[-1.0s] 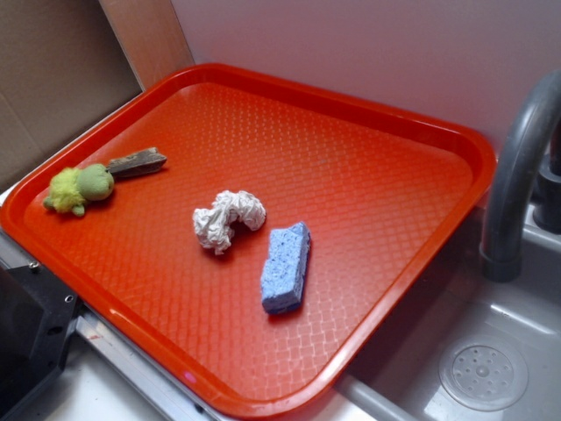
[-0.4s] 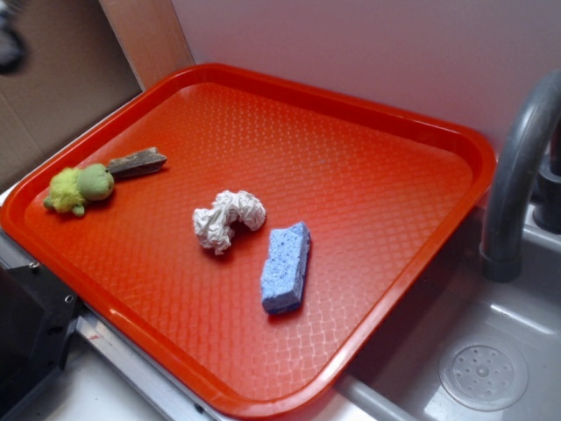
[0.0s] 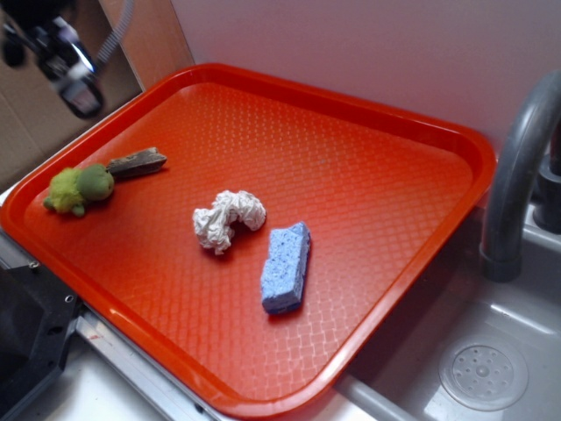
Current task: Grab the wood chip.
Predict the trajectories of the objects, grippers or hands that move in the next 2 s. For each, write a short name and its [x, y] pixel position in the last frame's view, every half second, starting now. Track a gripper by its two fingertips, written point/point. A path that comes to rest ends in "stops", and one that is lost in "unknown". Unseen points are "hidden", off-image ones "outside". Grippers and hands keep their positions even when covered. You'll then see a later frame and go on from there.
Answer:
brown wood chip: [137, 164] [137, 160] [142, 166] [145, 169] [132, 178]
green plush toy: [80, 188] [79, 192] [79, 195] [79, 196] [71, 199]
robot's right gripper: [93, 65]/[104, 93] [133, 146]/[146, 179] [152, 157]/[164, 192] [155, 163]/[165, 185] [153, 165]/[162, 186]

